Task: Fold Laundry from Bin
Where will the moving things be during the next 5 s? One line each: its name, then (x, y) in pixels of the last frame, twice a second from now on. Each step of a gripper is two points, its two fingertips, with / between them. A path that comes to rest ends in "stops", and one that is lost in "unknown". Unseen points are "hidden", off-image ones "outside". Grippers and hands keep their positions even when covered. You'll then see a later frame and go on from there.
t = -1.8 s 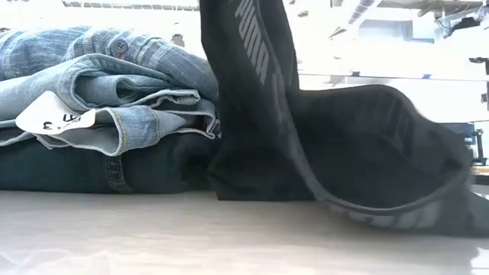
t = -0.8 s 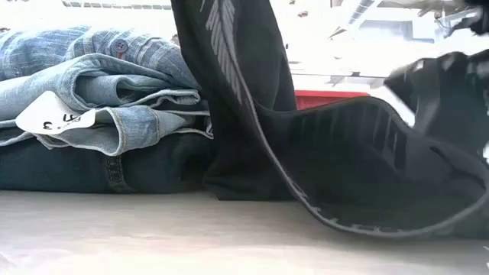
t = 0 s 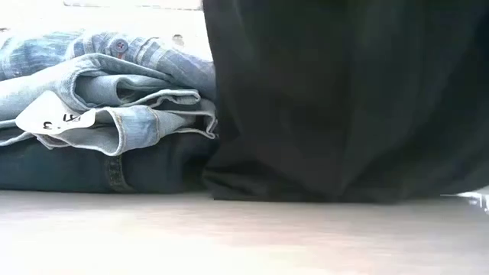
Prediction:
black Puma boxer briefs: (344, 95) (409, 103) (382, 92) (374, 92) (344, 99) (344, 99) (337, 99) (331, 99) (356, 90) (386, 76) (378, 79)

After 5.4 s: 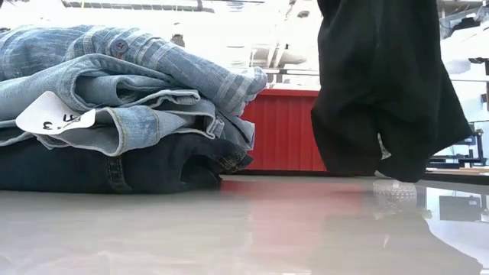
black Puma boxer briefs: (384, 84) (380, 92) (374, 90) (348, 103) (322, 116) (277, 126) (267, 130) (260, 129) (258, 128) (258, 128) (263, 131)
robot's left gripper: outside outside outside outside outside (159, 8)/(159, 8) (170, 18)/(170, 18) (140, 38)/(140, 38) stops
robot's right gripper: outside outside outside outside outside outside/(337, 6) (278, 25)/(272, 46) (277, 23)/(269, 45) (264, 43)/(253, 74) (239, 27)/(230, 57) (245, 40)/(244, 42)

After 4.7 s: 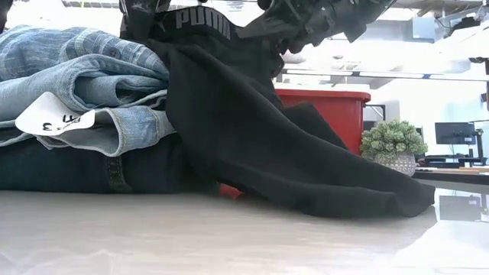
black Puma boxer briefs: (258, 128) (284, 124) (349, 104) (408, 95) (404, 95) (400, 95) (375, 93) (321, 86) (308, 80) (309, 83) (298, 79)
robot's left gripper: (139, 42)/(139, 42) (150, 39)/(149, 34) outside outside outside (353, 1)/outside outside outside outside outside outside
robot's right gripper: (238, 28)/(232, 49) (273, 27)/(272, 30) outside outside outside outside outside outside (370, 26)/(370, 26) (350, 65)/(350, 65) (300, 145)/(300, 145)

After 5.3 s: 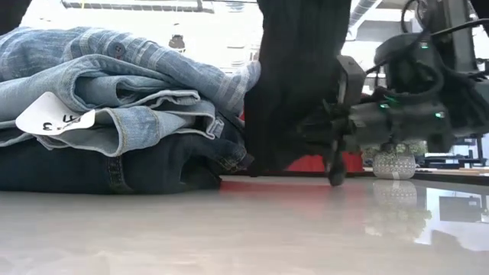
black Puma boxer briefs: (296, 73) (298, 27) hidden hidden hidden hidden hidden hidden hidden hidden hidden
robot's right gripper: (277, 138)/(277, 138) (274, 15)/(274, 16) outside outside outside outside outside outside outside outside outside

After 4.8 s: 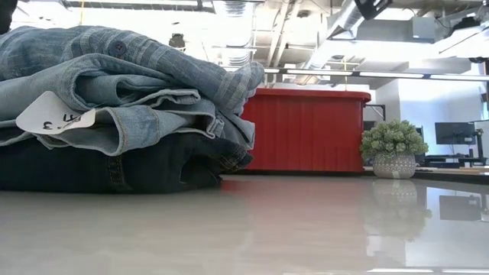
black Puma boxer briefs: hidden hidden (138, 24) (137, 25) (137, 27) (138, 28) (134, 28) (125, 31) (116, 33) stops
robot's left gripper: outside outside (165, 36)/(169, 31) (145, 50)/(155, 28) (129, 30)/(138, 1) (143, 26)/outside (164, 21)/outside (130, 95)/(125, 80) (128, 93)/(124, 75) outside (112, 6)/outside
robot's right gripper: outside outside outside outside (138, 21)/(138, 22) (142, 43)/(142, 43) (168, 32)/(168, 32) (145, 83)/(146, 84) (142, 82)/(143, 82) outside outside

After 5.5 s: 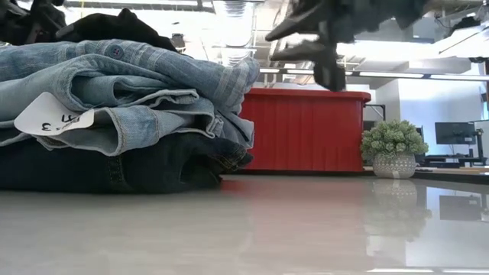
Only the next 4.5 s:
black Puma boxer briefs: (115, 34) (115, 34) (115, 34) (115, 34) (115, 34) (110, 32) (102, 30) (99, 28) (117, 32) (134, 37)
blue striped button shirt: (125, 73) (125, 73) (125, 73) (125, 73) (125, 73) (119, 72) (110, 70) (104, 70) (106, 76) (103, 81)
light blue denim shorts with white sticker: (115, 108) (115, 108) (115, 108) (115, 108) (115, 108) (108, 108) (97, 107) (89, 107) (91, 111) (89, 115)
dark navy jeans: (116, 164) (116, 164) (116, 164) (116, 164) (116, 164) (112, 165) (104, 167) (99, 168) (103, 168) (109, 167)
robot's left gripper: (76, 77)/(87, 55) (89, 93)/(102, 70) (126, 83)/(135, 58) (128, 107)/(138, 87) (116, 119)/(127, 97) (96, 141)/(112, 119) (105, 156)/(120, 132) (98, 163)/(114, 138) (104, 164)/(116, 147) (132, 144)/(135, 139)
robot's right gripper: (266, 31)/(270, 49) (284, 43)/(294, 103) (258, 63)/(282, 130) (206, 66)/(236, 140) (206, 57)/(237, 136) (205, 56)/(234, 132) (204, 69)/(234, 132) (152, 118)/(189, 179) (177, 146)/(205, 179) (194, 155)/(204, 165)

